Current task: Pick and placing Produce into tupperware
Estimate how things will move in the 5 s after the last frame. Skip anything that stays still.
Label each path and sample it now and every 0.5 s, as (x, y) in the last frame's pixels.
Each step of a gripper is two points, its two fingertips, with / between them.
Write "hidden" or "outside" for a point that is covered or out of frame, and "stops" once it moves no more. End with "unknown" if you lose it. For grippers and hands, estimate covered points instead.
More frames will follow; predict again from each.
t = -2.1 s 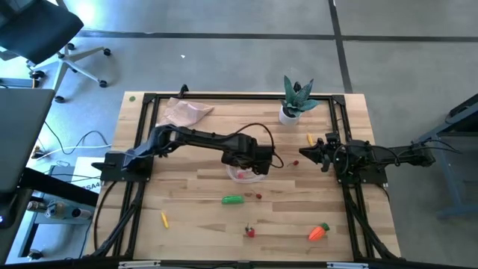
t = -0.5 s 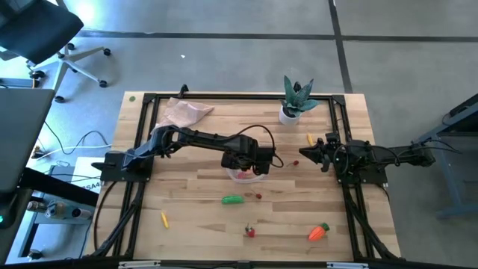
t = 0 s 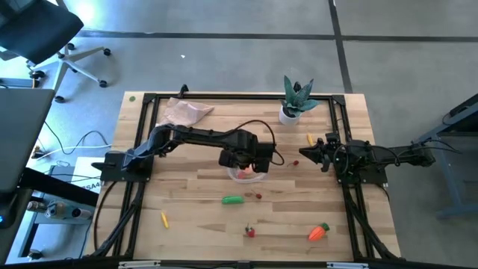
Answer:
robot's left gripper: (238, 167)/(253, 170) (227, 164)/(242, 164) (192, 172)/(206, 168) (176, 194)/(188, 187) (166, 209)/(178, 202) (151, 223)/(164, 216) (153, 227)/(165, 220) (160, 225)/(171, 218) (159, 225)/(170, 217) (161, 222)/(170, 217) (163, 220)/(168, 218)

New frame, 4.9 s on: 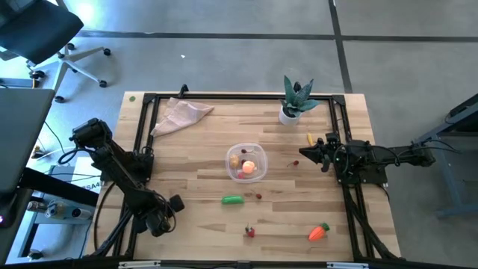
small yellow toy corn: hidden hidden (167, 220) (183, 204) (212, 177) (232, 159) (238, 159) stops
robot's left gripper: (163, 221)/(168, 218) (164, 220)/(167, 219) (164, 220)/(166, 219) (179, 211)/(180, 209) (208, 170)/(210, 169) (237, 155)/(239, 154) (239, 158)/(241, 158) (241, 158)/(243, 158) (242, 157)/(244, 157) stops

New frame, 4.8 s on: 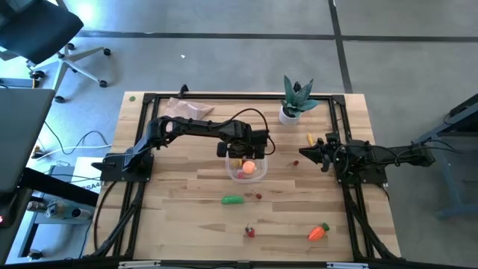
robot's left gripper: (240, 157)/(246, 157) (237, 157)/(245, 158) (228, 167)/(233, 173) (231, 176)/(235, 183) (238, 174)/(240, 182) (235, 189)/(237, 197) (233, 194)/(234, 202) stops

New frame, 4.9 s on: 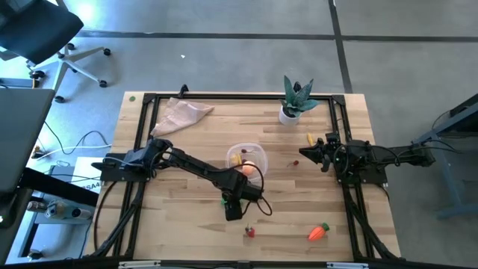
green toy cucumber: (232, 200) (233, 203) (233, 203) (233, 203) (234, 203) (235, 203) hidden (255, 147) (251, 153) stops
robot's left gripper: (231, 197)/(232, 205) (231, 200)/(232, 208) (232, 199)/(233, 206) (233, 199)/(234, 205) (233, 199)/(234, 205) (238, 200)/(239, 206) (257, 170)/(259, 177) (254, 141)/(256, 147) (247, 152)/(249, 157) stops

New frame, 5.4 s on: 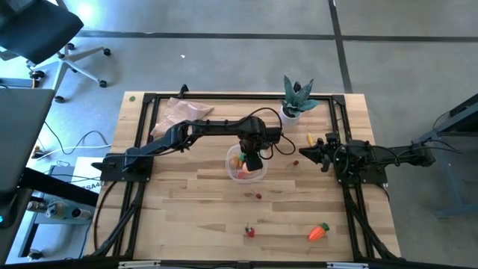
robot's left gripper: (247, 154)/(248, 160) (246, 153)/(248, 161) (240, 154)/(243, 163) (245, 157)/(249, 164) (262, 181)/(259, 191) (252, 185)/(251, 193) (241, 160)/(241, 164) (214, 134)/(214, 137) (214, 148)/(214, 151) (208, 157)/(207, 159) (202, 143)/(202, 146)

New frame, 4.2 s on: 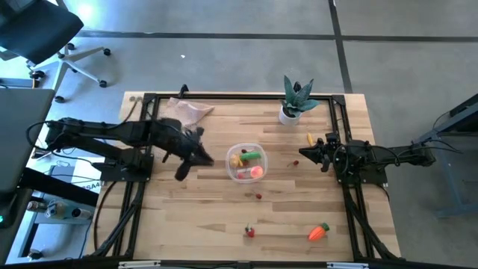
robot's left gripper: (215, 161)/(214, 164) (206, 148)/(206, 151) (202, 143)/(202, 145) stops
robot's right gripper: (299, 151)/(299, 151) (299, 151)/(299, 151) (299, 151)/(299, 151) (299, 151)/(299, 151) (299, 151)/(299, 151) (307, 137)/(307, 137) (328, 122)/(328, 121) (331, 127)/(336, 126) (323, 96)/(328, 95) (325, 114)/(330, 114) (314, 137)/(319, 136)

